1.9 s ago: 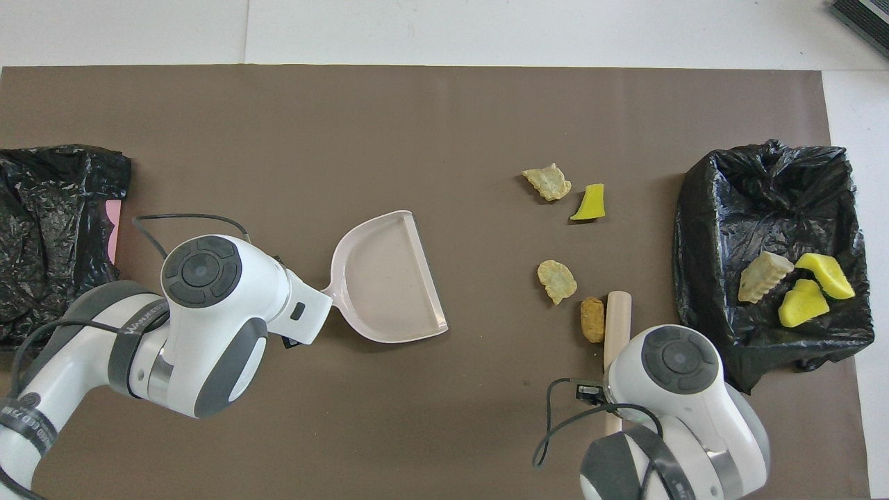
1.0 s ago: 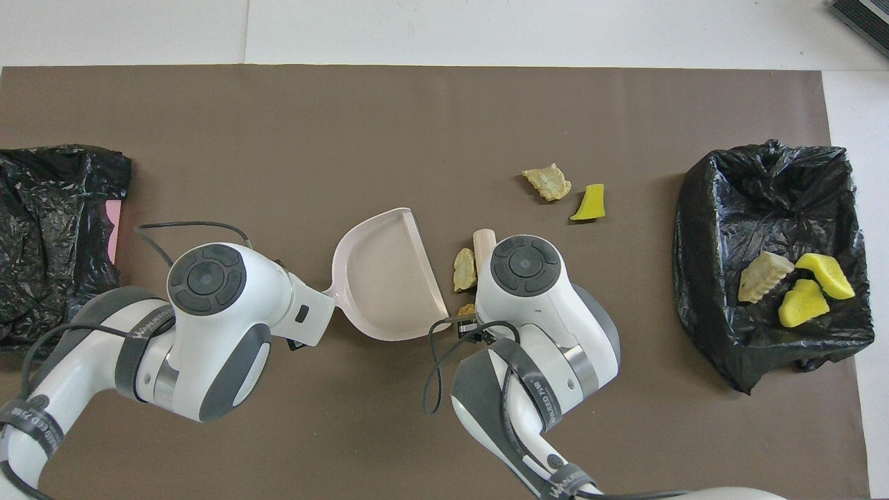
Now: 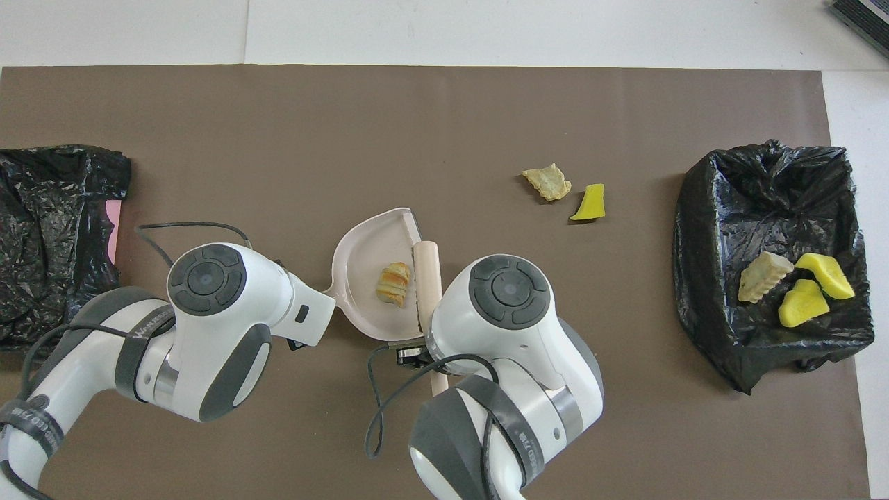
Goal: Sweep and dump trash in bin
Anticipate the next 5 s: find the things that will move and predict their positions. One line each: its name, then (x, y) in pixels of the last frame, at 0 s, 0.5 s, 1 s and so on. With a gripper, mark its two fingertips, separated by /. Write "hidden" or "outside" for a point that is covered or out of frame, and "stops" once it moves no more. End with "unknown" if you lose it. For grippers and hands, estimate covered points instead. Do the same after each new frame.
beige dustpan: (372, 279) (376, 293) (381, 305) (382, 307) (382, 307) (381, 304) (379, 299) (378, 297) (378, 298) (382, 304) (382, 306)
beige hand brush: (433, 328) (513, 259) (603, 226) hidden hidden (544, 230) (477, 268) (436, 310) (472, 325) hidden (497, 375)
small croissant piece: (394, 283) (398, 298) (403, 311) (404, 312) (403, 311) (402, 310) (396, 308) (384, 316) (385, 318) stops
small croissant piece: (547, 182) (547, 182) (547, 182) (547, 182) (538, 182) (497, 189) (433, 226) (399, 266) (402, 271) (407, 278) (407, 278)
yellow wedge scrap: (589, 204) hidden (589, 204) (588, 205) (572, 211) (518, 231) (455, 270) (415, 310) (417, 317) (418, 326) (414, 326)
robot's left gripper: (302, 316)/(296, 299) (304, 325)/(299, 307) (309, 331)/(306, 313) (308, 337)/(304, 320) stops
robot's right gripper: (441, 363)/(425, 364) (524, 294)/(506, 295) (623, 258)/(606, 259) (639, 244)/(624, 247) (618, 233)/(604, 237) (561, 247)/(547, 253) (486, 289)/(473, 296) (460, 335)/(447, 342) (519, 364)/(504, 371) (531, 406)/(515, 408) (506, 410)/(491, 411)

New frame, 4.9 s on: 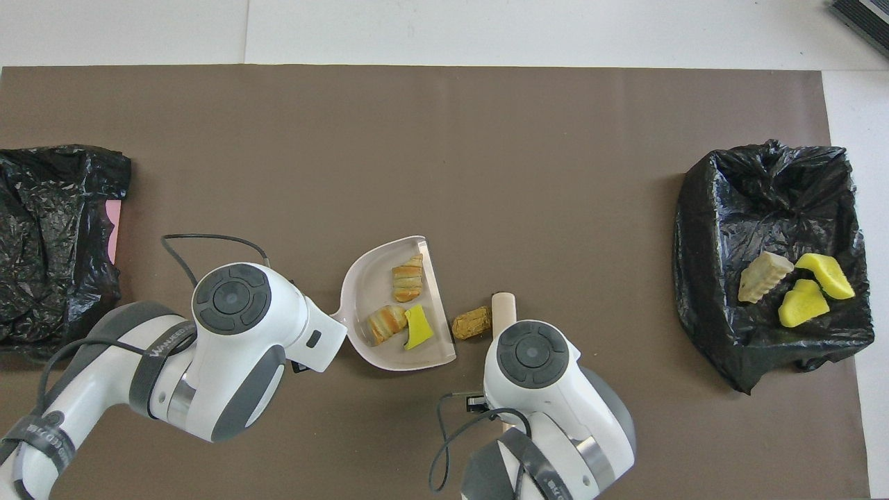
beige dustpan: (382, 306) (379, 300) (370, 285) (331, 244) (250, 189) (132, 186) (30, 210) (3, 219) hidden hidden hidden
beige hand brush: (507, 375) (461, 374) (460, 371) (471, 385) (441, 415) stops
small croissant piece: (386, 324) (375, 318) (367, 303) (331, 259) (255, 202) (137, 200) (24, 226) hidden hidden hidden (4, 308)
small croissant piece: (407, 278) (401, 271) (385, 253) (332, 208) (245, 149) (126, 145) (24, 164) hidden hidden (4, 231) (4, 231)
yellow wedge scrap: (418, 326) (396, 321) (388, 306) (357, 257) (282, 196) (165, 193) (53, 225) hidden hidden (7, 283) (17, 290)
brown nugget: (474, 322) (425, 323) (417, 307) (377, 243) (299, 174) (180, 168) (63, 205) (2, 235) (9, 262) (34, 264) (39, 262)
robot's left gripper: (307, 337)/(303, 320) (306, 337)/(302, 320) (306, 337)/(297, 322) (285, 312)/(270, 302) (207, 264)/(188, 257) (83, 263)/(63, 257) outside outside outside outside outside
robot's right gripper: (518, 410)/(503, 410) (450, 402)/(436, 401) (467, 410)/(451, 409) (491, 421)/(475, 422) (451, 450)/(436, 451) (460, 452)/(431, 455) (471, 431)/(416, 436) (538, 387)/(475, 385) (608, 322)/(540, 317) (700, 276)/(627, 266) (738, 264)/(666, 258)

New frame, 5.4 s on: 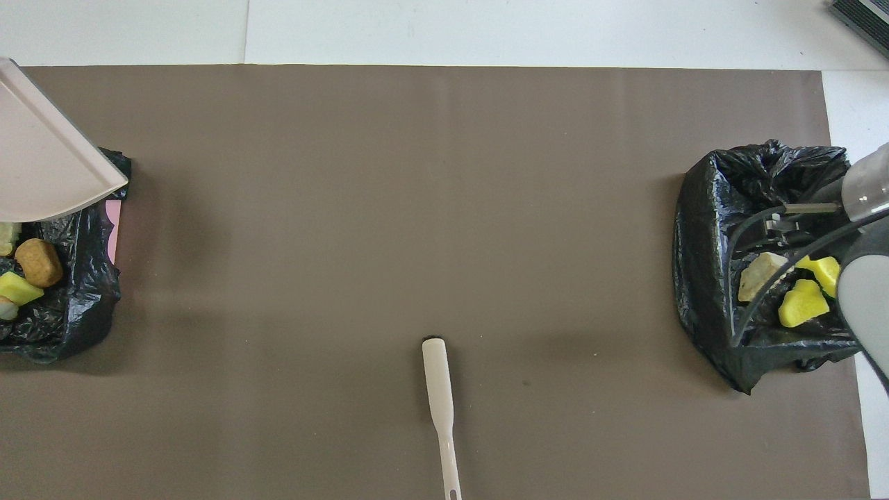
beige dustpan: (28, 160) (195, 158) (354, 185) (409, 204) (444, 222) (454, 234) stops
robot's left gripper: outside (169, 238)/(145, 233) (352, 254)/(331, 254) (438, 272)/(419, 272) (452, 280)/(434, 281) (468, 296)/(450, 298) (473, 282)/(432, 287) (388, 244)/(333, 258) (273, 240)/(212, 245) (170, 247)/(104, 243) (76, 252)/outside
robot's right gripper: (806, 252)/(732, 251) (873, 241)/(797, 235) (877, 238)/(798, 233) (883, 245)/(805, 239) (874, 244)/(796, 239) stops

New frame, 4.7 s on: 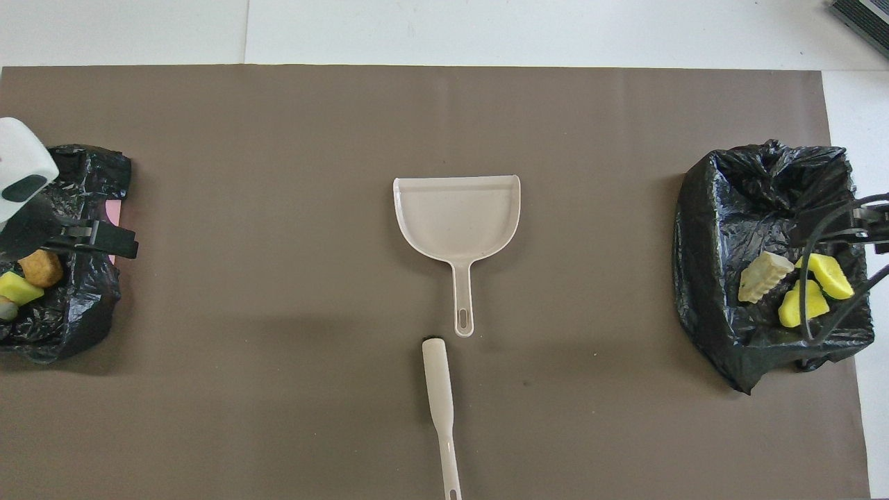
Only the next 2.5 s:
robot's left gripper: (125, 248)/(54, 243) (61, 263)/outside (66, 258)/outside (56, 251)/outside stops

